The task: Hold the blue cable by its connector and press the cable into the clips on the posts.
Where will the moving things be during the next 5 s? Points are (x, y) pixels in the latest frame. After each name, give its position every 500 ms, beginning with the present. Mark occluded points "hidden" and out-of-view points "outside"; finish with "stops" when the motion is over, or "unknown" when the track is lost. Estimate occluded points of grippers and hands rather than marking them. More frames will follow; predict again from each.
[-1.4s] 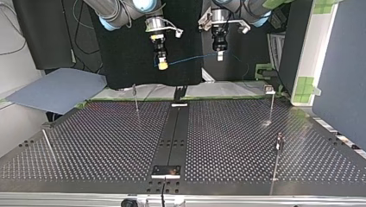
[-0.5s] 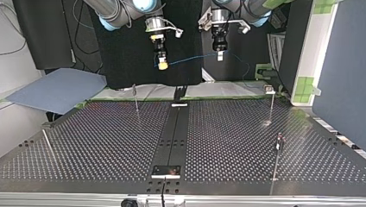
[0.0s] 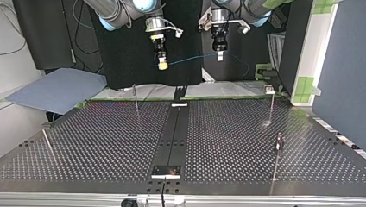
robot's left gripper: (220, 60) (220, 60) (220, 60) (220, 60) (220, 60) (220, 59) (222, 56) (222, 56) (222, 56) (215, 61) (223, 70)
robot's right gripper: (164, 66) (164, 66) (164, 66) (164, 66) (164, 66) (164, 65) (164, 65) (162, 66) (163, 59) (165, 68) (171, 85)

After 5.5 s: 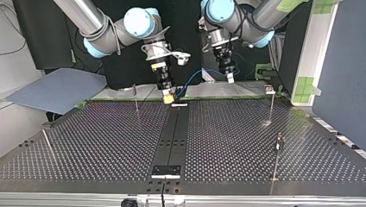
blue cable: (216, 72) (222, 79) (232, 83) (243, 87) (249, 94) (256, 101) (262, 112) (268, 121) (271, 125) (273, 129) (271, 131)
robot's left gripper: (231, 82) (244, 92) (265, 90) (275, 89) (275, 94) (291, 112) (309, 131) (308, 141) (308, 146) (314, 154) (314, 160)
robot's right gripper: (170, 98) (171, 103) (175, 99) (181, 106) (185, 111) (195, 115) (197, 120) (197, 120) (194, 122) (192, 123) (184, 128)

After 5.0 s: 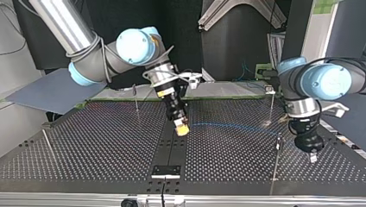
blue cable: (271, 131) (270, 140) (268, 141) (268, 142) (268, 143) (268, 143) (268, 142) (266, 138) stops
robot's left gripper: (314, 160) (313, 164) (310, 165) (310, 167) (307, 166) (305, 162) (305, 146) (295, 126) (289, 119) (283, 121) (292, 129)
robot's right gripper: (184, 128) (179, 132) (174, 141) (173, 149) stops

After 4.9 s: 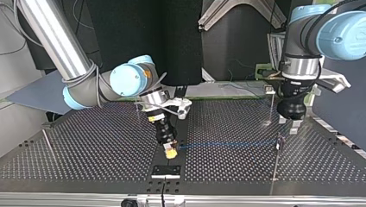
robot's left gripper: (289, 127) (292, 131) (288, 129) (285, 125) (286, 126) (275, 128) (264, 133) (251, 141) (248, 149) (251, 155) (251, 155)

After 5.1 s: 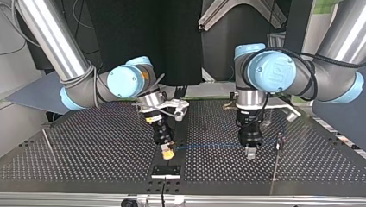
blue cable: (265, 138) (265, 138) (260, 132) (256, 126) (252, 121) (248, 116) (243, 112) (241, 109) (239, 107) (236, 107) (234, 107)
robot's left gripper: (251, 155) (250, 155) (234, 142) (221, 126) (213, 113) (204, 104) (194, 98) (188, 92) (181, 87) (168, 83) (161, 80)
robot's right gripper: (170, 151) (170, 151) (164, 142) (161, 125) (158, 115) (151, 106) (147, 95) (143, 81) (137, 74) (128, 75) (122, 75)

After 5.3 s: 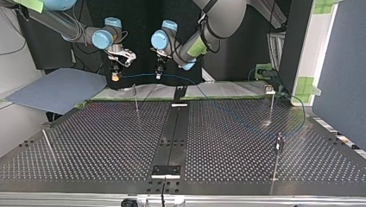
blue cable: (232, 107) (232, 107) (230, 107) (229, 107) (228, 107) (227, 107) (225, 107) (224, 107) (224, 107) (223, 107) (221, 105)
robot's left gripper: (159, 78) (159, 80) (157, 82) (155, 84) (153, 83) (150, 92) (151, 94) (152, 96) (152, 99) (154, 95) (156, 96)
robot's right gripper: (118, 76) (119, 75) (117, 78) (112, 80) (111, 81) (107, 82) (104, 83) (103, 84) (103, 86) (102, 87) (100, 88)

